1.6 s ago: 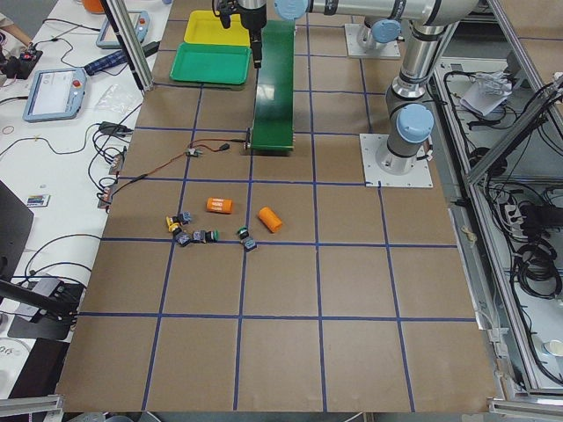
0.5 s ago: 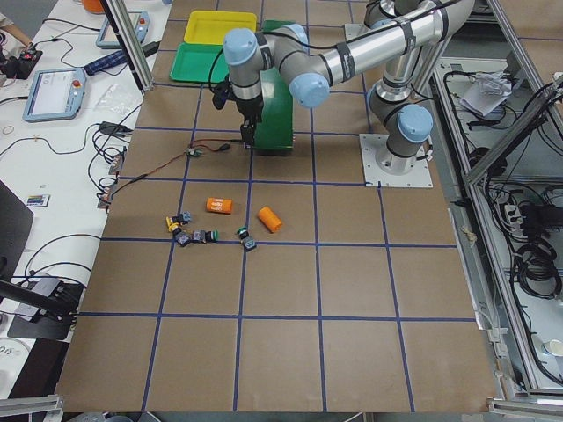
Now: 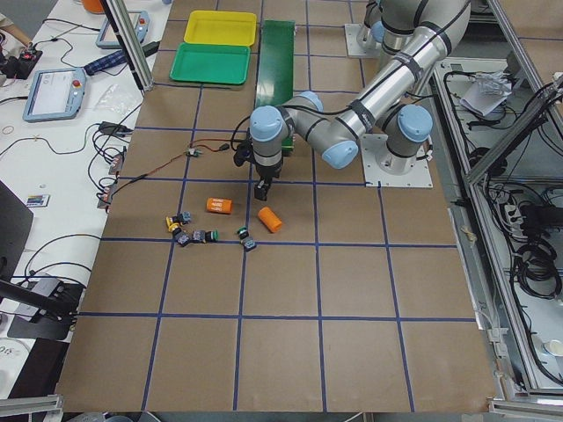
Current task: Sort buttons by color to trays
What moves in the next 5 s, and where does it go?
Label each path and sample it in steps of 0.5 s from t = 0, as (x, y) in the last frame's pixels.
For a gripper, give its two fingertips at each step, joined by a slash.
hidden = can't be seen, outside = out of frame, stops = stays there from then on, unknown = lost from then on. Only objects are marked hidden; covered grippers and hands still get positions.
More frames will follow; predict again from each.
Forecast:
plain orange cylinder: (269, 219) (270, 219) (270, 219) (269, 211) (270, 193) (270, 165) (271, 137) (272, 128) (273, 124) (273, 120) (273, 117)
robot's left gripper: (264, 198)/(276, 177) (267, 219)/(282, 201) (264, 227)/(280, 210) (265, 222)/(275, 214) (257, 185)/(270, 182) (257, 136)/(270, 137) (264, 131)/(276, 131) (259, 127)/(282, 126) (246, 132)/(270, 127) (239, 178)/(257, 161) (226, 205)/(234, 183)

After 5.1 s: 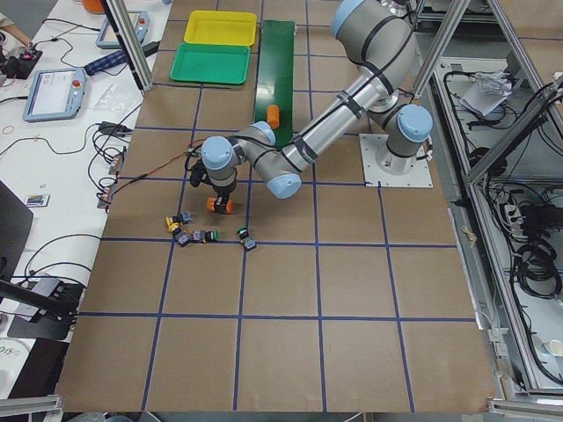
plain orange cylinder: (273, 116) (273, 113) (273, 110) (274, 106) (274, 104) (274, 101) (274, 98) (274, 95) (274, 92) (274, 89) (274, 87)
orange cylinder with white print: (219, 205) (220, 198) (221, 191) (230, 176) (259, 144) (264, 125) (268, 121) (271, 119) (275, 117) (275, 114) (275, 111)
robot's left gripper: (225, 209)/(232, 187) (224, 216)/(229, 194) (220, 210)/(223, 198) (229, 180)/(237, 170) (254, 146)/(266, 141) (258, 125)/(271, 124) (263, 124)/(276, 124) (258, 119)/(282, 119) (243, 134)/(268, 130) (236, 170)/(257, 157) (226, 204)/(243, 184)

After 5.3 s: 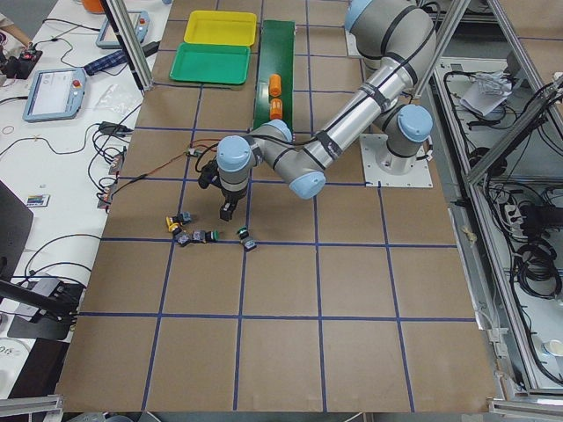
plain orange cylinder: (274, 85) (275, 82) (275, 80) (275, 77) (275, 74) (275, 72) hidden hidden hidden hidden hidden
orange cylinder with white print: (275, 110) (276, 107) (276, 104) (276, 101) (276, 98) (277, 95) hidden hidden hidden hidden hidden
green push button: (246, 238) (246, 238) (246, 238) (247, 228) (254, 196) (265, 144) (270, 123) (273, 123) (274, 123) (274, 120) (274, 117)
robot's left gripper: (230, 217)/(241, 194) (238, 237)/(245, 214) (243, 247)/(257, 227) (247, 245)/(258, 233) (249, 203)/(258, 197) (260, 146)/(271, 142) (268, 122)/(278, 121) (269, 127)/(279, 127) (254, 123)/(277, 123) (232, 163)/(254, 153) (202, 193)/(222, 177)

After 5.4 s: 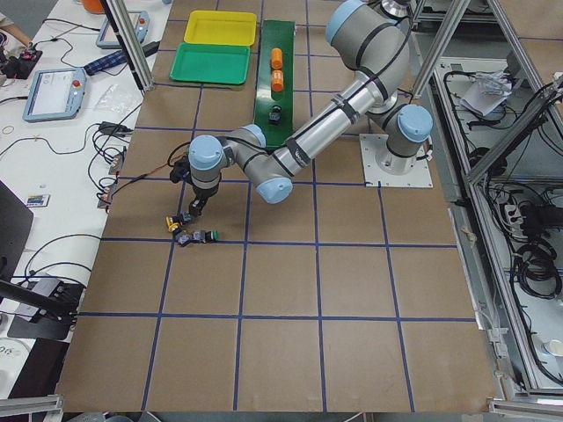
plain orange cylinder: (276, 58) (276, 56) (276, 53) (276, 51) (277, 49) (277, 46) (277, 44) (277, 42) (277, 40) stops
orange cylinder with white print: (277, 80) (277, 78) (277, 75) (277, 73) (277, 70) (278, 68) (278, 66) hidden hidden hidden hidden
green push button: (274, 114) (275, 111) (275, 108) (275, 105) (275, 103) (275, 100) (276, 97) (276, 94) (276, 91) (276, 89) (276, 87)
green push button: (205, 236) (205, 236) (205, 236) (205, 235) (212, 218) (219, 202) (231, 177) (253, 137) (266, 114) hidden hidden
robot's left gripper: (199, 213)/(213, 192) (201, 227)/(208, 204) (206, 235)/(208, 211) (212, 248)/(211, 224) (209, 248)/(208, 229) (209, 226)/(209, 216) (238, 180)/(239, 171) (261, 131)/(261, 122) (271, 122)/(271, 113) (264, 125)/(263, 105) (227, 144)/(224, 122)
robot's right gripper: outside outside outside outside (274, 4)/outside (274, 4)/outside (273, 3)/outside (271, 2)/outside (272, 8)/(291, 4) (272, 10)/(292, 6) (273, 17)/(294, 14)

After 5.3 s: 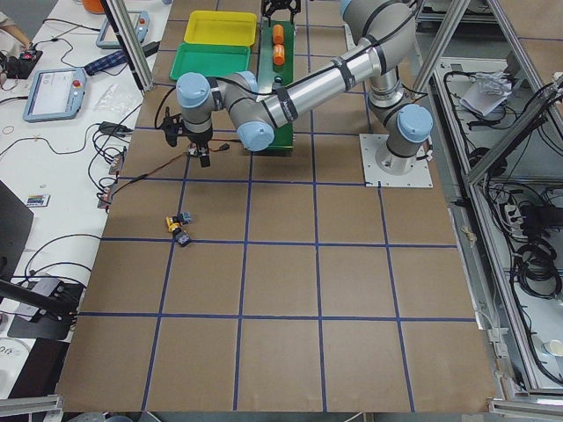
plain orange cylinder: (278, 34) hidden hidden hidden hidden hidden hidden hidden (279, 16) stops
orange cylinder with white print: (278, 55) (278, 53) (279, 51) hidden hidden hidden hidden hidden (280, 36) (280, 34) (280, 31)
green push button: (276, 85) (276, 83) (276, 81) (276, 78) (277, 76) (277, 73) (277, 70) (272, 62) (258, 44) (243, 42) (237, 44)
green push button: hidden hidden (273, 107) (273, 104) (273, 101) (273, 98) (274, 95) (274, 92) hidden hidden hidden
yellow push button: (179, 219) (179, 219) (179, 219) (179, 219) (179, 218) (180, 216) (191, 202) (225, 162) (255, 129) (266, 123) (270, 119)
robot's left gripper: (207, 163)/(203, 140) (189, 200)/(185, 178) (177, 214)/(177, 192) (183, 222)/(179, 200) (187, 228)/(182, 206) (187, 225)/(184, 213) (195, 207)/(193, 197) (237, 163)/(236, 154) (263, 133)/(263, 124) (273, 128)/(273, 120) (267, 129)/(267, 114)
robot's right gripper: (270, 27)/(291, 25) (271, 49)/(292, 45) (268, 67)/(288, 64) (269, 75)/(289, 71) (268, 77)/(288, 73) (271, 78)/(288, 74) (272, 77)/(285, 74) (270, 73)/(279, 72) (254, 53)/(263, 53) (240, 45)/(248, 45) (230, 53)/(239, 52)

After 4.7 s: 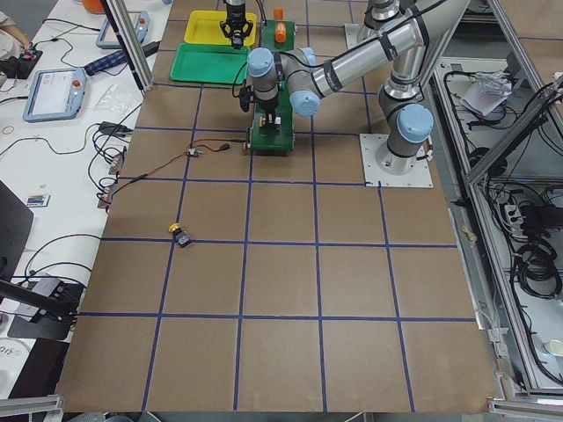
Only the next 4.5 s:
orange cylinder with white print: (280, 33) (280, 30) (280, 28) (281, 26) (281, 23) (281, 21) (281, 19) (283, 18) (288, 18) (293, 18)
green push button: (237, 40) (237, 47) (237, 53) (237, 57) stops
green push button: hidden hidden hidden (274, 77) (274, 74) (274, 72) (274, 69) (275, 66) (275, 64) (275, 62)
yellow push button: (270, 120) (270, 118) (270, 115) (270, 112) (270, 108) (270, 105) (271, 102) (271, 100) (271, 97) (272, 94)
yellow push button: (179, 235) (179, 235) (179, 235) (179, 235) (179, 235) (179, 235) (179, 235) (189, 221) (206, 195) (223, 169)
robot's left gripper: (274, 128)/(273, 118) (259, 138)/(257, 118) (225, 180)/(230, 157) (210, 218)/(220, 195) (199, 235)/(214, 214) (186, 245)/(203, 225) (177, 247)/(194, 228) (178, 243)/(192, 230) (192, 224)/(199, 215) (221, 177)/(223, 167)
robot's right gripper: (234, 47)/(242, 47) (230, 54)/(238, 53) (231, 57)/(240, 56) (230, 58)/(243, 56) (229, 40)/(247, 35) (242, 24)/(256, 15) (259, 35)/(266, 23) (268, 52)/(270, 40) (272, 62)/(274, 49) (274, 65)/(275, 53)

